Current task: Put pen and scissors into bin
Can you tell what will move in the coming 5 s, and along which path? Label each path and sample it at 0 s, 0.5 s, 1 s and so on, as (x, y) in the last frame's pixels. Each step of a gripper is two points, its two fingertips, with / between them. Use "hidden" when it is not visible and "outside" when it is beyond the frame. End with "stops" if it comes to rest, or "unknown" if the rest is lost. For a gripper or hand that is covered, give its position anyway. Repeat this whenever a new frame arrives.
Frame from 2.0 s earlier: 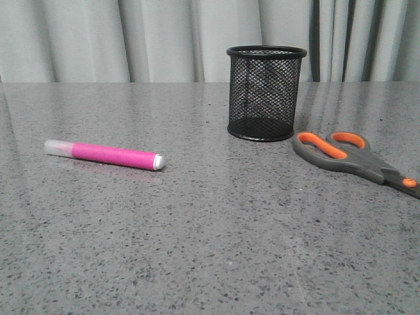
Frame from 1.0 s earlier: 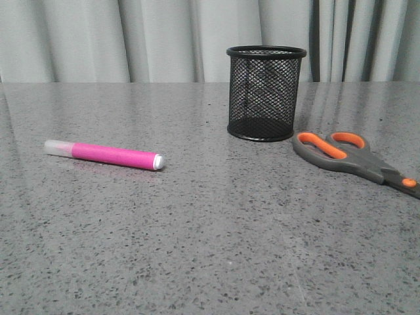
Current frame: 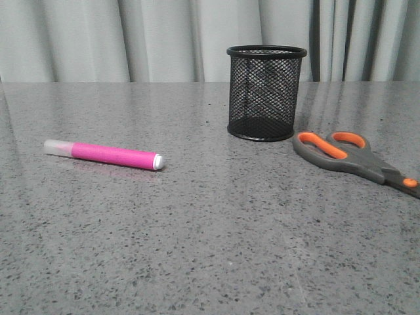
pink marker pen: (104, 155) (104, 155) (104, 155) (104, 155) (104, 155) (104, 155) (107, 145) (119, 93) (202, 0) (276, 9) (282, 36)
robot's left gripper: outside outside outside outside outside (115, 128)/(104, 150) (130, 156)/(117, 175) (133, 135)/(131, 139) outside outside (325, 2)/outside

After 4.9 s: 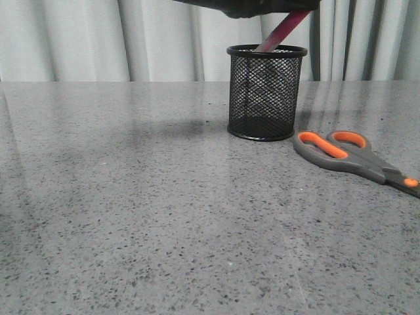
pink marker pen: (287, 26) (262, 77) (269, 78) stops
grey and orange scissors: (365, 164) (365, 164) (365, 164) (365, 164) (365, 164) (365, 164) (365, 164) (365, 164) (367, 147) (372, 119) (389, 44)
robot's left gripper: (325, 1)/outside outside outside outside outside outside outside outside outside stops
robot's right gripper: outside outside outside outside outside (417, 113)/outside (381, 146)/(414, 139) (360, 168)/(390, 158) (355, 183)/(384, 171) (365, 180)/(380, 174) (389, 57)/(407, 52)

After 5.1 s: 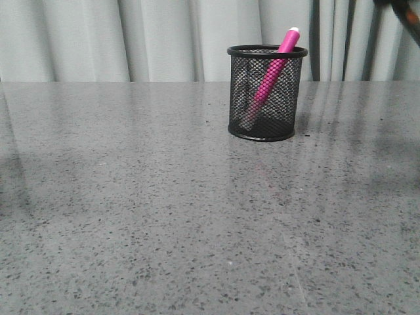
pink marker pen: (270, 79) (270, 79) (272, 78) (272, 77) (269, 78) (266, 78) (261, 77) stops
grey and orange scissors: (400, 3) (315, 1) (276, 10) (268, 30) (268, 47) (262, 53) (250, 57) stops
robot's right gripper: outside outside outside (256, 19)/(272, 20) (255, 31)/(271, 32) (252, 14)/(279, 17) outside outside stops

